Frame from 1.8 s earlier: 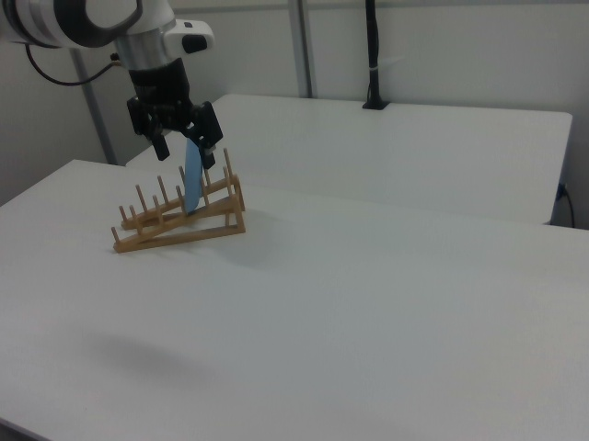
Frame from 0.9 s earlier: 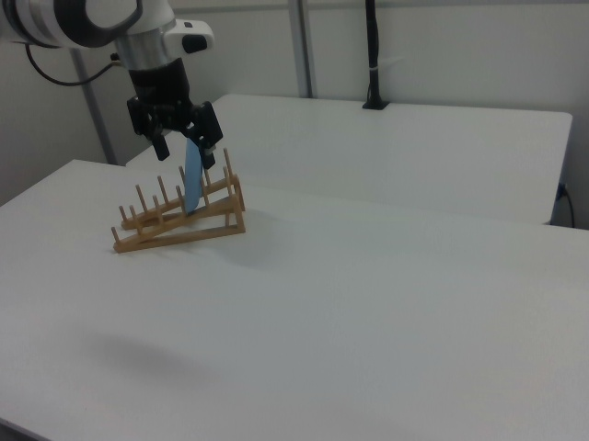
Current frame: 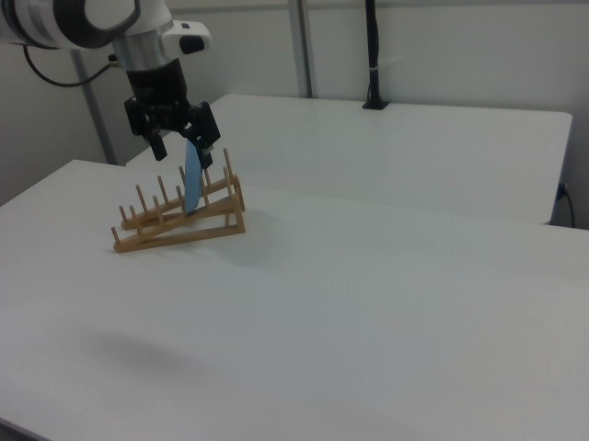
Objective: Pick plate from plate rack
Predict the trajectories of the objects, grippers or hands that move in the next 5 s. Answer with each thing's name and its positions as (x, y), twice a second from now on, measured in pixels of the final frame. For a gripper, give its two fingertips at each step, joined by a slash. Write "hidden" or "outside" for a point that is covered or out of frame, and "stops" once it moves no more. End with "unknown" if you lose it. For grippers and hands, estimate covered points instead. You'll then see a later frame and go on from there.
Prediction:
gripper: (208, 166)/(166, 159) (207, 166)/(166, 160) (207, 167)/(166, 160) (207, 167)/(166, 160) (207, 167)/(166, 160) (207, 166)/(165, 160) (210, 167)/(166, 163) (221, 126)/(181, 124) (207, 126)/(176, 116) (194, 149)/(167, 138) (198, 163)/(177, 154)

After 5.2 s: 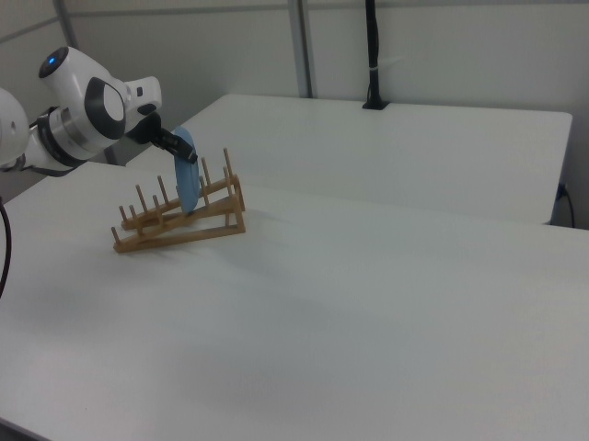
blue plate: (186, 170) (184, 158) (181, 147) (183, 147) (198, 184) (213, 220) (221, 253) (224, 284) (228, 312) (232, 314) (236, 315)
gripper: (195, 160)/(180, 154) (193, 155)/(185, 151) (194, 140)/(188, 138) (203, 117)/(197, 114) (212, 142)/(206, 141) (234, 190)/(227, 189) (254, 245)/(248, 245) (263, 285)/(258, 284) (279, 302)/(262, 297) (296, 306)/(251, 292) (281, 249)/(241, 227)

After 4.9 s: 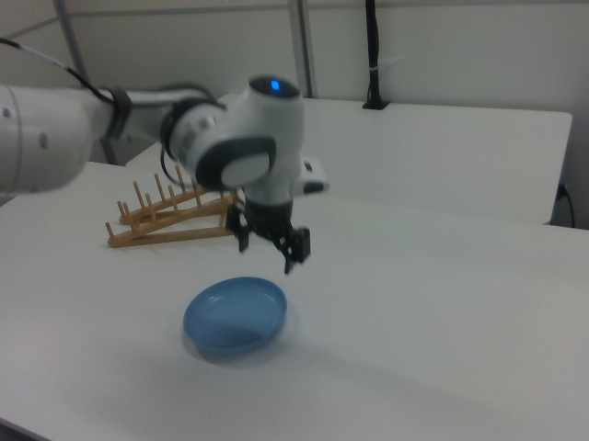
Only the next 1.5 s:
gripper: (290, 276)/(248, 256) (250, 195)/(213, 168) (224, 170)/(189, 146) (238, 162)/(197, 150)

